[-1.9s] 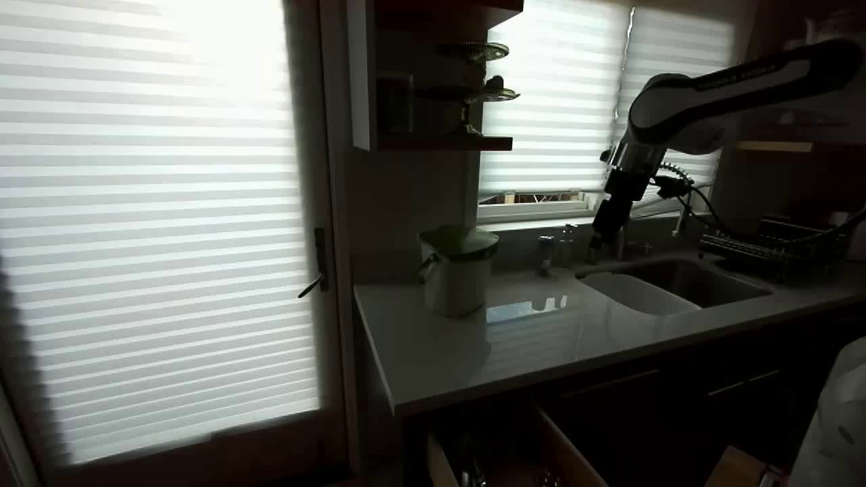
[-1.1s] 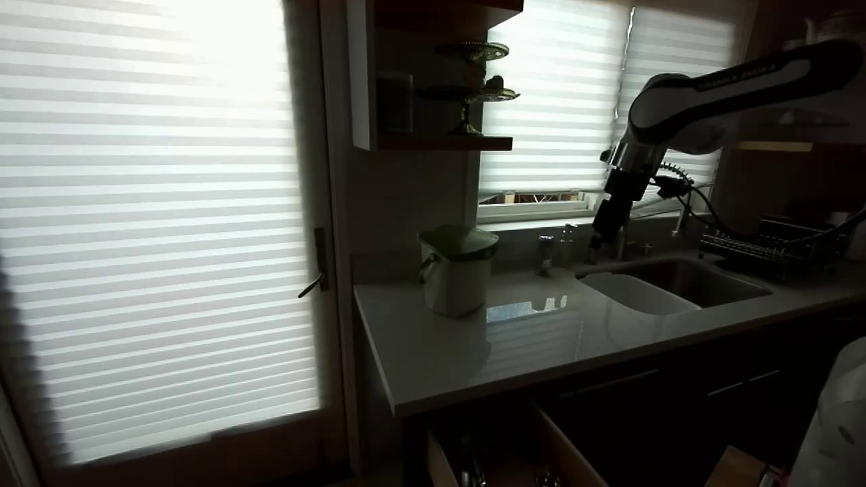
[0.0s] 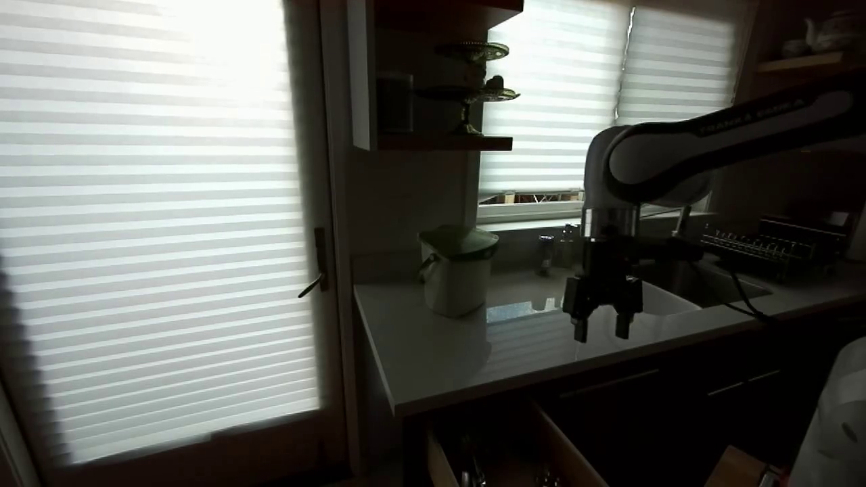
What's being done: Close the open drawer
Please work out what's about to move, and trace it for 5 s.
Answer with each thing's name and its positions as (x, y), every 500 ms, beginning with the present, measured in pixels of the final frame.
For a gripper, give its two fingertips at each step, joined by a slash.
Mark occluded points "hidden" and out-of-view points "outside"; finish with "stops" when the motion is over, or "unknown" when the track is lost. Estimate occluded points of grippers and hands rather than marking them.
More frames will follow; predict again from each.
gripper: (621, 337)/(584, 341) (603, 366)/(558, 368) (603, 364)/(557, 365) (615, 408)/(566, 417) (626, 478)/outside outside outside outside outside outside outside

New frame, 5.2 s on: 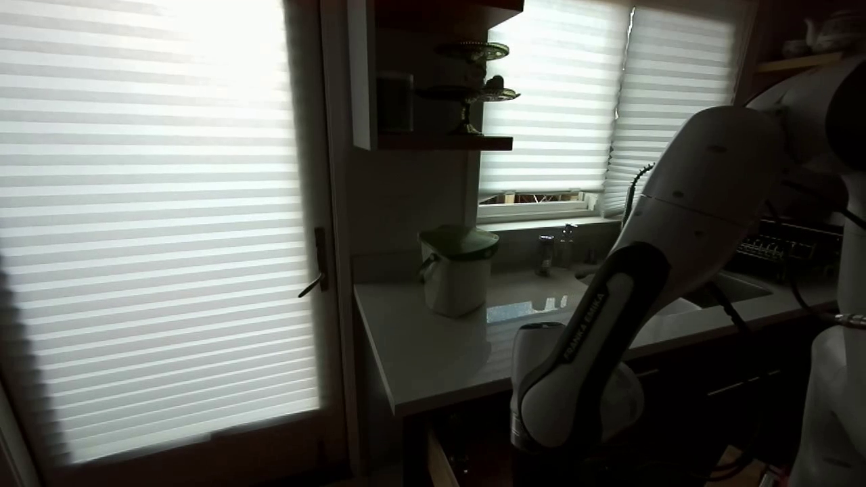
wooden cutlery drawer: (511, 461) (510, 460) (503, 453) (493, 444) (485, 434) (479, 426) stops
gripper: outside outside (530, 473)/(486, 473) (519, 446)/(477, 445) (505, 435)/(464, 434) (491, 421)/(451, 425) (483, 415)/(444, 419) (481, 400)/(443, 406) (510, 423)/(472, 440) (515, 419)/(480, 439) (516, 418)/(481, 438)

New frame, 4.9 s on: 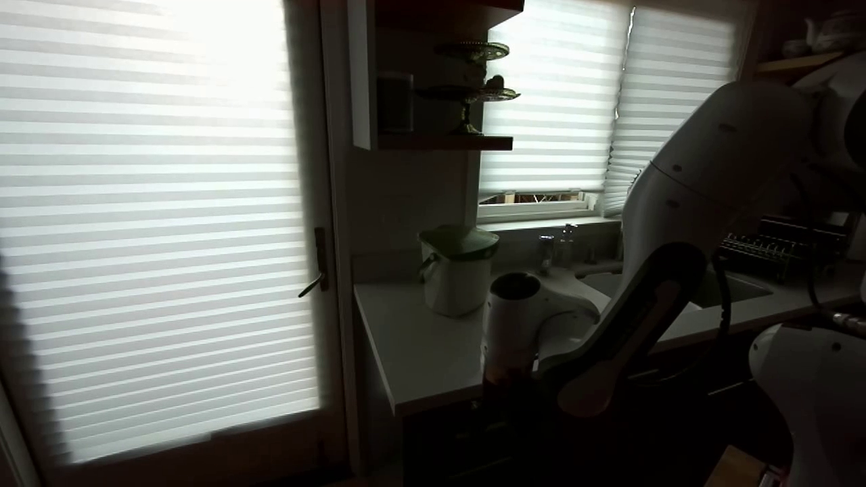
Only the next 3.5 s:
gripper: (515, 418)/(480, 439) (518, 419)/(483, 437) (506, 430)/(471, 444) (494, 436)/(459, 448) (501, 438)/(467, 452) (529, 445)/(496, 463) (559, 436)/(524, 451) (536, 389)/(499, 395)

